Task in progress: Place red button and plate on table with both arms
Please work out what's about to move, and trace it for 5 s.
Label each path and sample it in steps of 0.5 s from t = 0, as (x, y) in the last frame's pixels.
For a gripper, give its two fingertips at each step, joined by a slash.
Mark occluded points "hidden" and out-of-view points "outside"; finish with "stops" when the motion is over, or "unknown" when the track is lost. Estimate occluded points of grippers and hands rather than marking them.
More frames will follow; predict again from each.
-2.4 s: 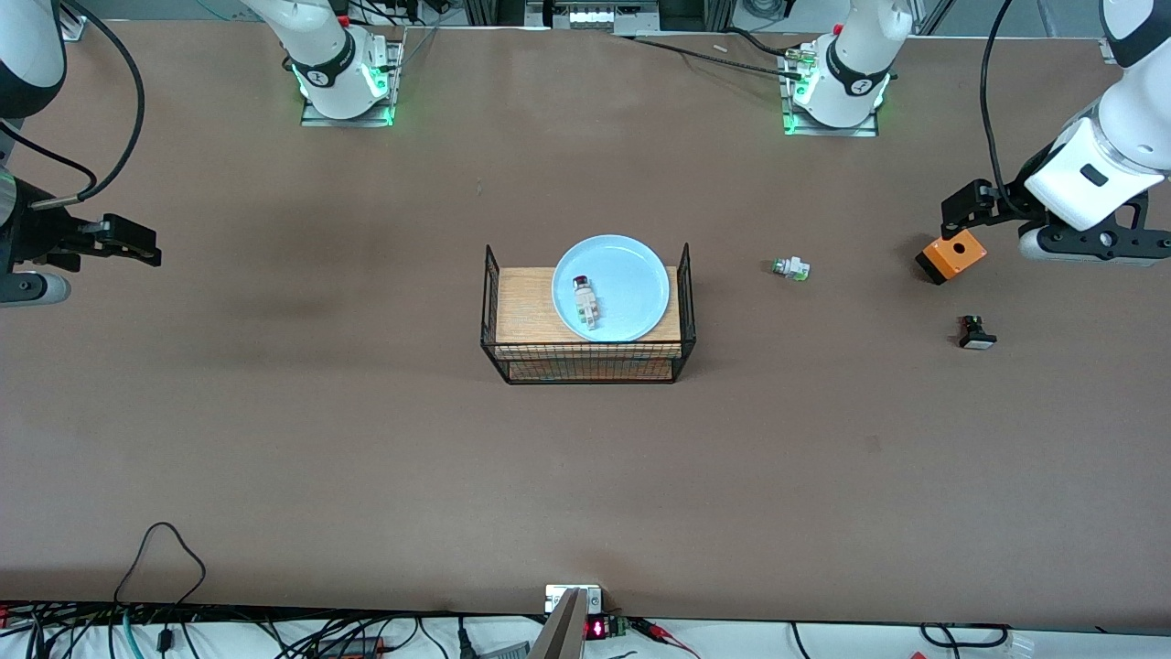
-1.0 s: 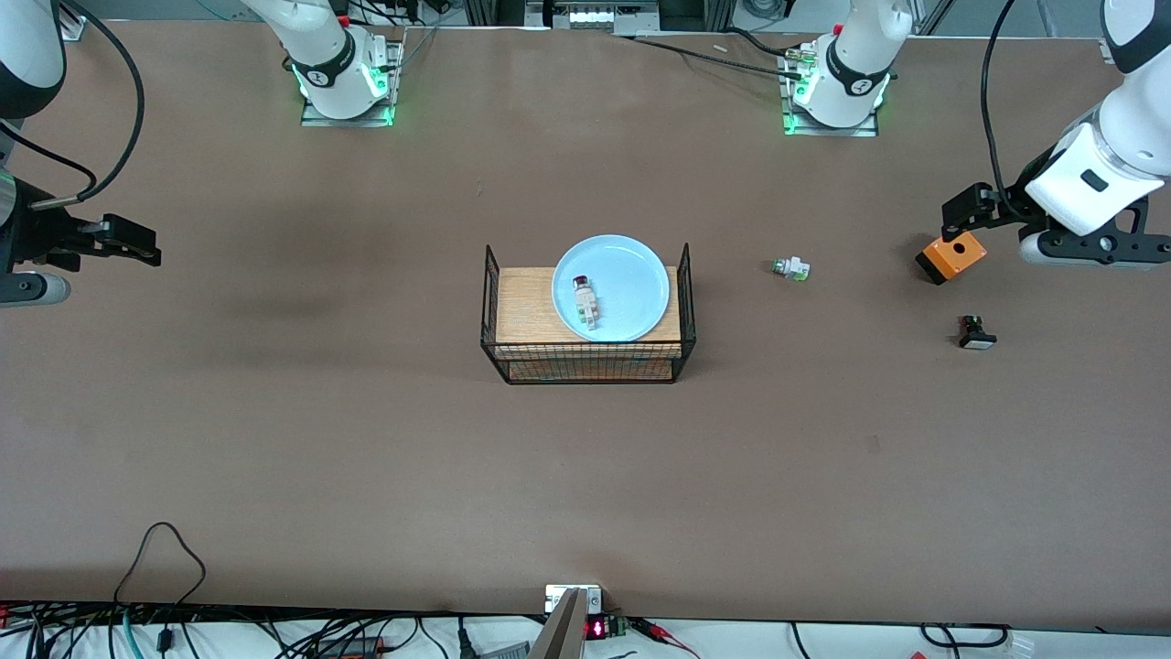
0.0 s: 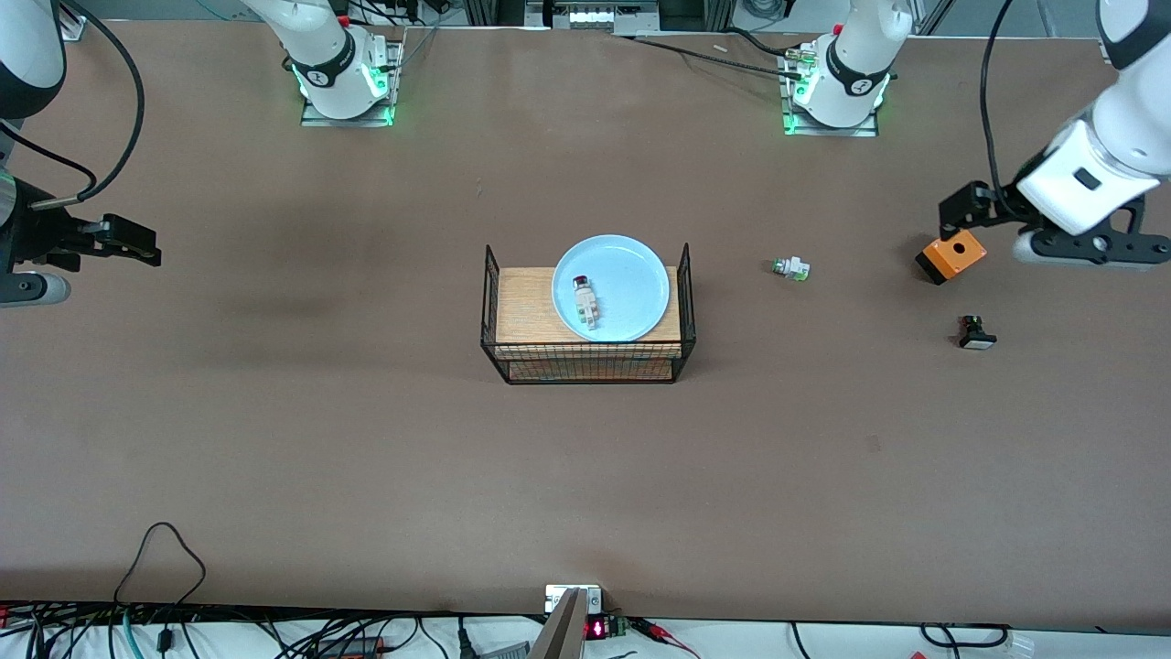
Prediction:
red button with white body: (585, 300) (585, 300) (585, 300) (585, 300) hidden hidden hidden hidden hidden (929, 304) (908, 326)
robot's left gripper: (944, 235)/(1016, 240) (827, 209)/(895, 219) (662, 228)/(726, 226) (582, 277)/(641, 278) (561, 298)/(618, 298) (565, 307)/(611, 307) (578, 310)/(597, 309) (601, 292)/(622, 291) (700, 280)/(723, 281) (891, 299)/(915, 302) (880, 357)/(901, 359)
robot's right gripper: (81, 264)/(155, 259) (81, 264)/(155, 259) (77, 264)/(152, 260) (82, 265)/(156, 260) (79, 264)/(154, 260) (83, 265)/(158, 259) (86, 265)/(161, 259) (118, 260)/(192, 253) (165, 231)/(233, 251) (266, 200)/(319, 242) (336, 199)/(371, 254)

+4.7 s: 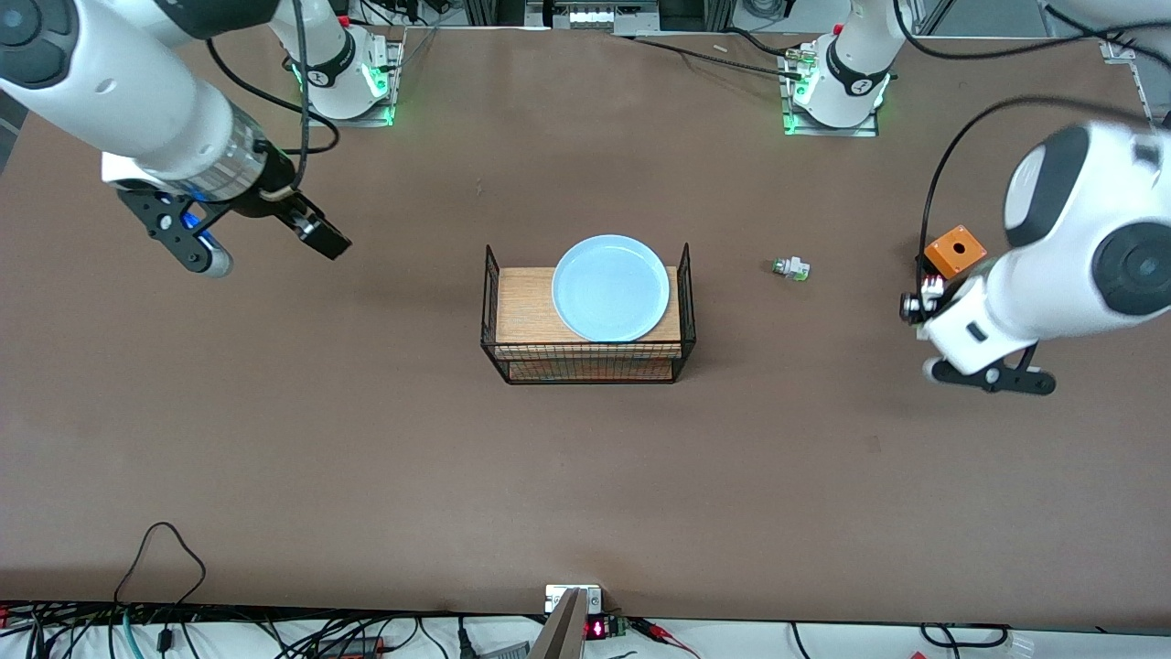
light blue plate: (609, 287) (609, 287) (609, 287) (609, 287) (609, 287) (609, 287) (614, 292) (621, 300) (610, 291) (595, 258) (577, 211)
red button with white body: (929, 304) (897, 339) (873, 363) (868, 367) (862, 372) stops
robot's left gripper: (911, 317)/(935, 320) (870, 365)/(889, 368) (860, 375)/(879, 378) (854, 380)/(872, 383) (850, 383)/(868, 387) (839, 384)/(883, 392) (848, 372)/(904, 383) (865, 364)/(930, 376) (945, 307)/(1015, 306) (937, 265)/(1008, 263) (936, 260)/(1007, 258)
robot's right gripper: (294, 199)/(341, 246) (373, 190)/(408, 245) (465, 193)/(486, 252) (507, 202)/(528, 257) (543, 239)/(569, 287) (544, 268)/(573, 308) (553, 278)/(568, 300) (575, 273)/(578, 278) (576, 250)/(578, 252) (560, 210)/(562, 212) (542, 160)/(543, 162)

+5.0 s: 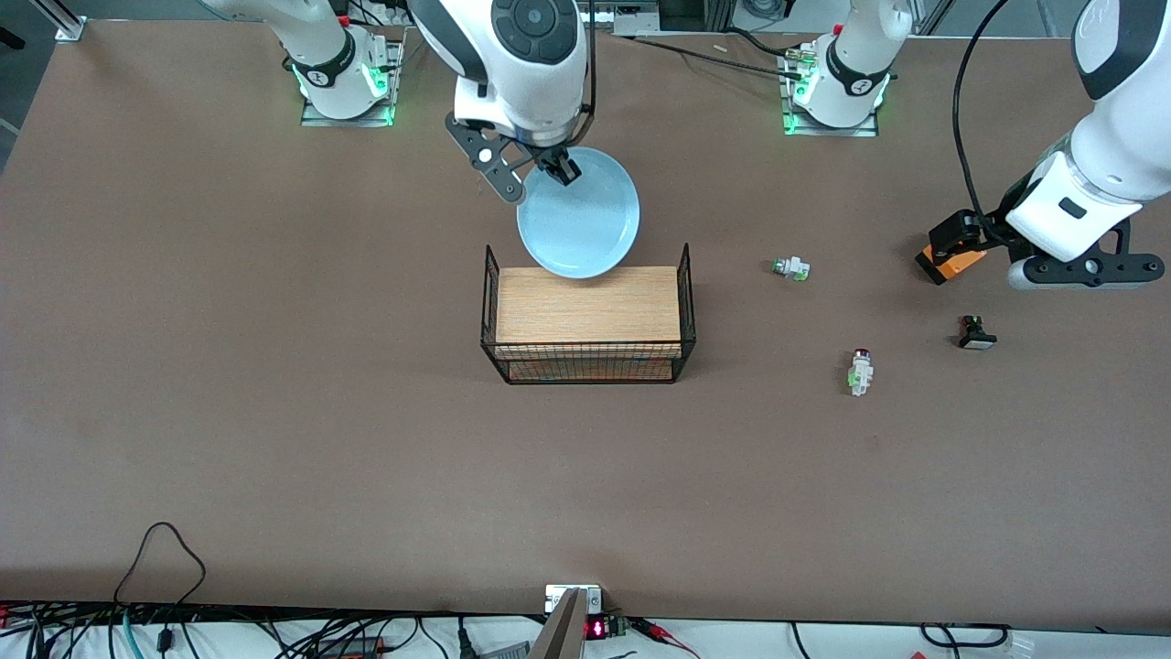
light blue plate: (578, 212) (540, 171) (456, 184) (349, 237) (315, 294) (306, 339) (306, 377) (319, 381) stops
robot's right gripper: (543, 162)/(544, 164) (500, 116)/(502, 118) (389, 144)/(392, 145) (272, 231)/(275, 231) (246, 300)/(248, 300) (252, 343)/(254, 343) (246, 386)/(248, 386) (263, 387)/(265, 386) (267, 389)/(269, 389) (272, 396)/(282, 394) (254, 402)/(300, 392)

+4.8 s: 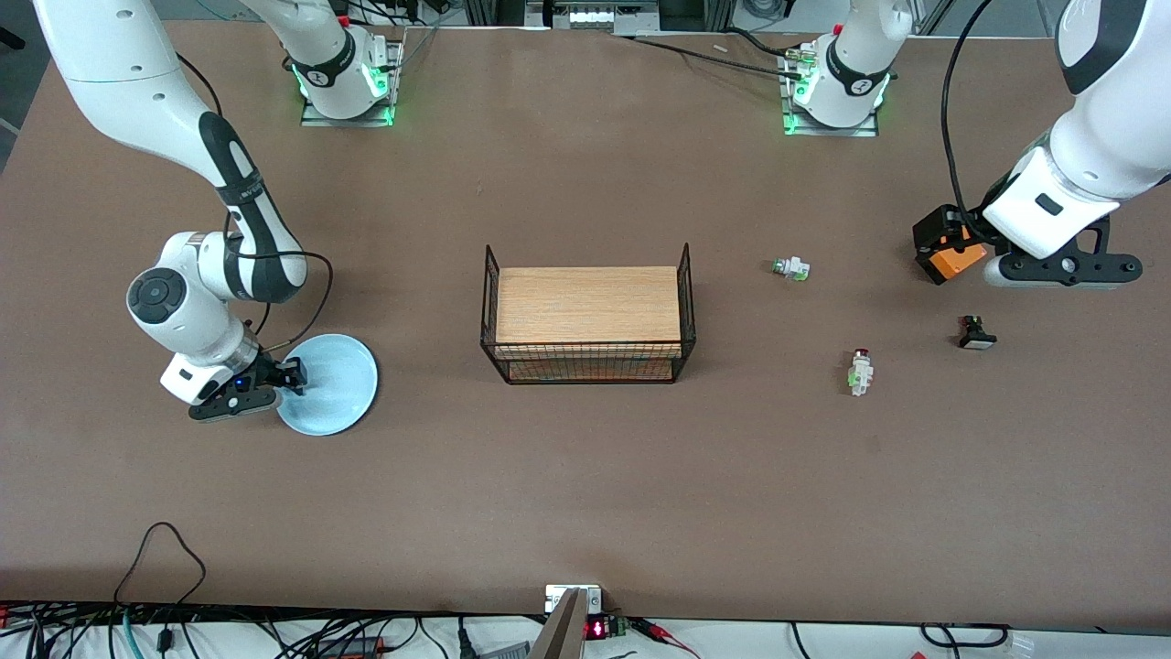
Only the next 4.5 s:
robot's right gripper: (261, 399)/(296, 392) (272, 391)/(321, 379) (235, 381)/(288, 365) (133, 331)/(198, 315) (61, 267)/(140, 251) (58, 244)/(140, 226) (77, 200)/(151, 185) (77, 200)/(151, 185) (68, 211)/(145, 197) (57, 213)/(135, 203)

